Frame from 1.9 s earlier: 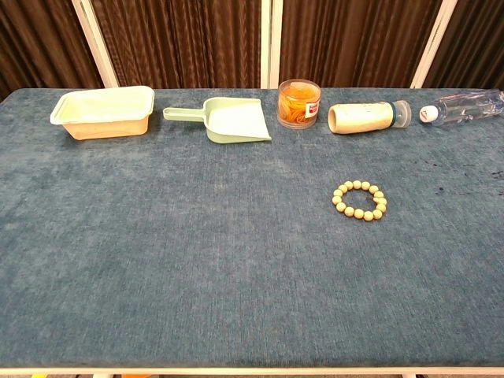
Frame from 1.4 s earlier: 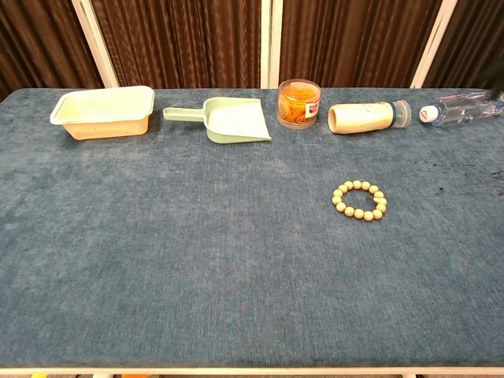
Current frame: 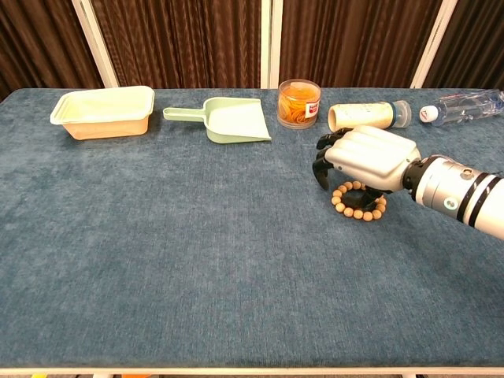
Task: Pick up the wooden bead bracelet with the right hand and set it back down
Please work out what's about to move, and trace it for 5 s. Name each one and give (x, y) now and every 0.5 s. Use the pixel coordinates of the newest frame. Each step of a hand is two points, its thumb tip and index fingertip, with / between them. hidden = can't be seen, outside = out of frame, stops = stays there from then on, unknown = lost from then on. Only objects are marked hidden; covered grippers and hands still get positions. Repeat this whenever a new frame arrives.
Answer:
wooden bead bracelet: (358, 201) (358, 193) (377, 161) (398, 130) (393, 122) (388, 95) (372, 104) (357, 103) (356, 97) (373, 97) (368, 101)
right robot hand: (343, 199)/(325, 187) (349, 186)/(335, 180) (376, 151)/(368, 142) (405, 113)/(400, 112) (411, 78)/(396, 109) (425, 13)/(402, 78) (421, 18)/(401, 83) (415, 18)/(354, 75) (408, 26)/(334, 87) (385, 67)/(367, 123) (381, 75)/(365, 124)

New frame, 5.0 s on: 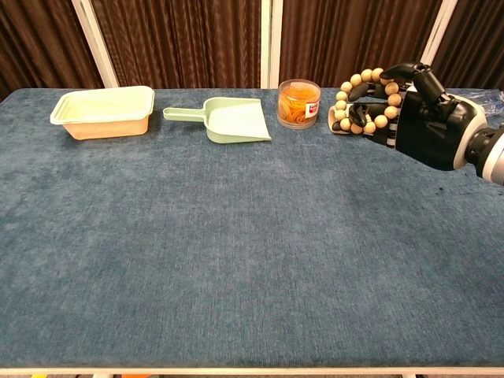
wooden bead bracelet: (368, 101) (368, 95) (365, 94) (359, 96) (361, 96) (362, 98) (355, 104) (358, 107) (351, 98) (345, 93) (339, 114)
right robot hand: (381, 75)/(365, 124) (382, 76)/(339, 84) (378, 78)/(335, 83) (374, 94)/(322, 83) (383, 78)/(326, 83) (385, 45)/(337, 93) (369, 66)/(345, 112) (375, 75)/(359, 102) (382, 86)/(346, 86) (384, 73)/(331, 74) (366, 91)/(331, 94)

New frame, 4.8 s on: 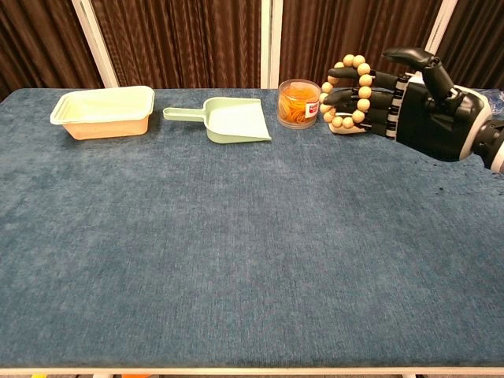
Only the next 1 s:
wooden bead bracelet: (346, 92) (328, 146) (310, 180)
right robot hand: (383, 54)/(328, 72) (340, 147)/(334, 127) (451, 143)/(432, 102)

